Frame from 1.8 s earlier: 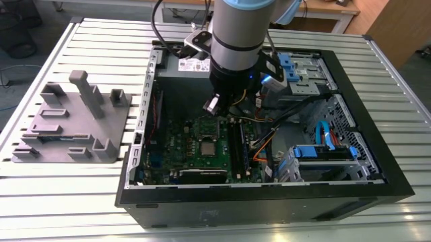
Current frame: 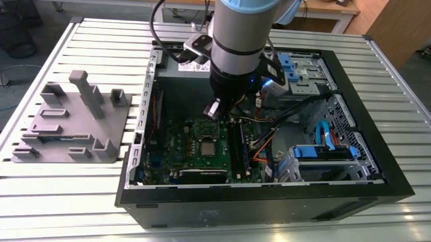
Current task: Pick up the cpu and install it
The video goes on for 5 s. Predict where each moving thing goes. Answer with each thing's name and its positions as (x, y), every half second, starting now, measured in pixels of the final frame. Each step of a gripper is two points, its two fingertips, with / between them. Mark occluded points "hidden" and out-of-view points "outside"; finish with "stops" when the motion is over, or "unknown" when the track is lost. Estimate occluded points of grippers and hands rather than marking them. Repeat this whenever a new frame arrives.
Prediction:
metal CPU socket load plate: (207, 128) (207, 129) (207, 131) (207, 132) (208, 146) stops
gripper: (224, 123)/(224, 123) (224, 125)/(224, 125) (224, 126)/(224, 127) (224, 129)/(224, 129) (225, 131)/(224, 131) (225, 133)/(224, 133) (225, 133)/(224, 133) (224, 133)/(223, 133) (221, 133)/(221, 133) (217, 133)/(217, 134) (216, 135)/(216, 135)

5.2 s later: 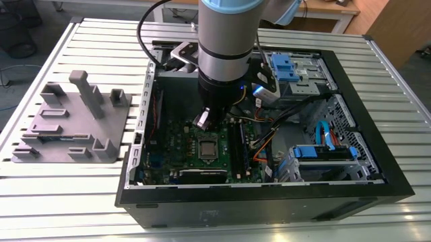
gripper: (216, 135)/(216, 135) (214, 135)/(214, 135) (214, 135)/(214, 135) (214, 133)/(214, 133) (214, 131)/(214, 131) (214, 130)/(214, 130) (215, 127)/(214, 128) (215, 126)/(214, 126) (215, 124)/(214, 124) (215, 121)/(215, 121) (217, 120)/(217, 120)

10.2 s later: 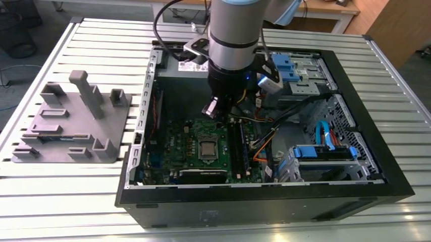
gripper: (223, 128)/(223, 128) (223, 130)/(223, 130) (223, 131)/(223, 132) (223, 133)/(223, 133) (223, 134)/(223, 134) (222, 134)/(222, 135) (221, 135)/(221, 135) (221, 137)/(220, 137) (221, 139)/(221, 139) (221, 141)/(221, 141) (222, 143)/(221, 143)

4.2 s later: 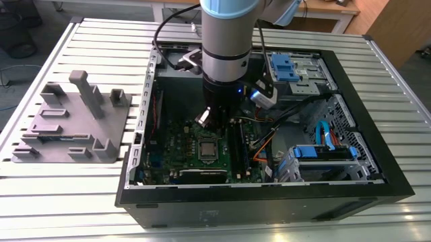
gripper: (221, 139)/(221, 140) (221, 141)/(221, 142) (222, 143)/(221, 144) (222, 145)/(222, 145) (222, 145)/(222, 145) (221, 146)/(221, 146) (221, 147)/(221, 147) stops

